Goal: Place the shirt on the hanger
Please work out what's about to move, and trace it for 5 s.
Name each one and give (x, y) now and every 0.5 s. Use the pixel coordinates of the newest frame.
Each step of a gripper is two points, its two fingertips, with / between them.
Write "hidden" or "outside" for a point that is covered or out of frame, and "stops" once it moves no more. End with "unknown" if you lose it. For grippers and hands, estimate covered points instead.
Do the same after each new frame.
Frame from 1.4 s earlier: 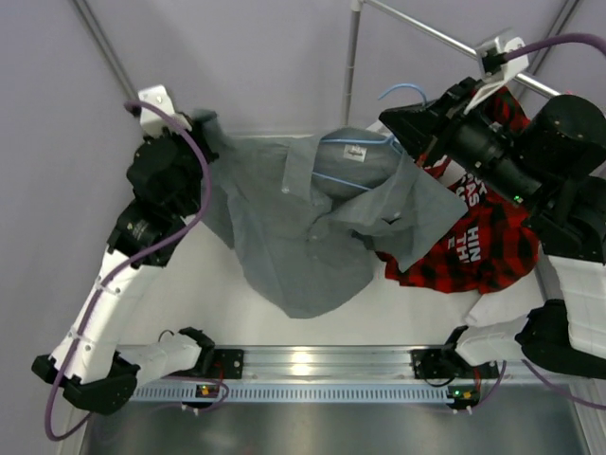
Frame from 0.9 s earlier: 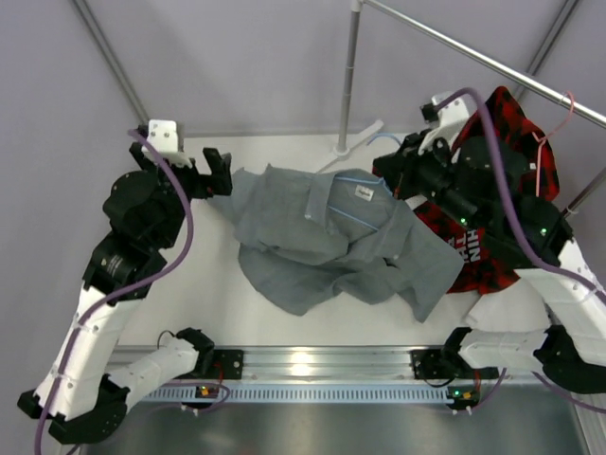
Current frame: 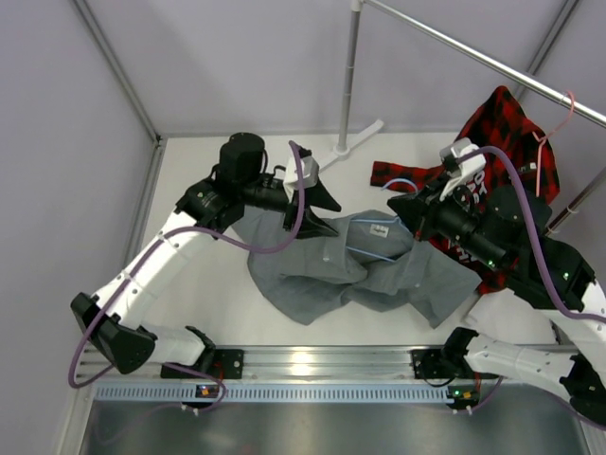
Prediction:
gray button-up shirt: (352, 264) (352, 266) (352, 269) (351, 271) (349, 274) (346, 276) (368, 249) (400, 232) (405, 214) (399, 210) (398, 212)
light blue hanger: (386, 234) (381, 237) (375, 239) (369, 244) (366, 251) (366, 254) (417, 185) (456, 136) (463, 100) (459, 103) (449, 116)
robot's left gripper: (341, 210)/(338, 233) (355, 232)/(355, 233) (357, 233)/(356, 239) (357, 235)/(357, 237) (350, 245)/(349, 247) (351, 246)/(350, 248) (299, 145)/(326, 182) (185, 208)/(225, 217) (182, 217)/(222, 217) (191, 219)/(229, 221) (174, 221)/(212, 215)
robot's right gripper: (390, 201)/(390, 201) (378, 208)/(378, 208) (372, 208)/(372, 208) (364, 210)/(370, 206) (404, 286)/(418, 252) (389, 289)/(389, 289) (419, 245)/(419, 245) (471, 188)/(471, 188) (446, 139)/(446, 139) (443, 118)/(443, 118) (407, 125)/(439, 144)

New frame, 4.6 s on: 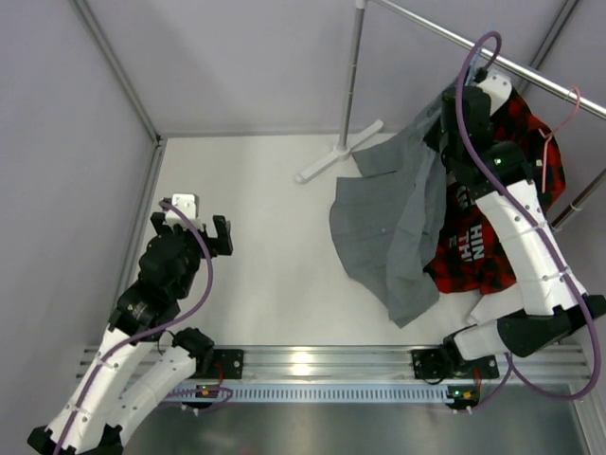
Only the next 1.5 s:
light blue hanger: (458, 106) (447, 118) stops
robot's left gripper: (190, 219)/(228, 221) (173, 221)/(210, 215) (183, 227)/(220, 226) (168, 238)/(207, 239)
robot's right gripper: (438, 129)/(438, 129) (408, 127)/(442, 145) (445, 221)/(484, 223) (460, 242)/(502, 242)

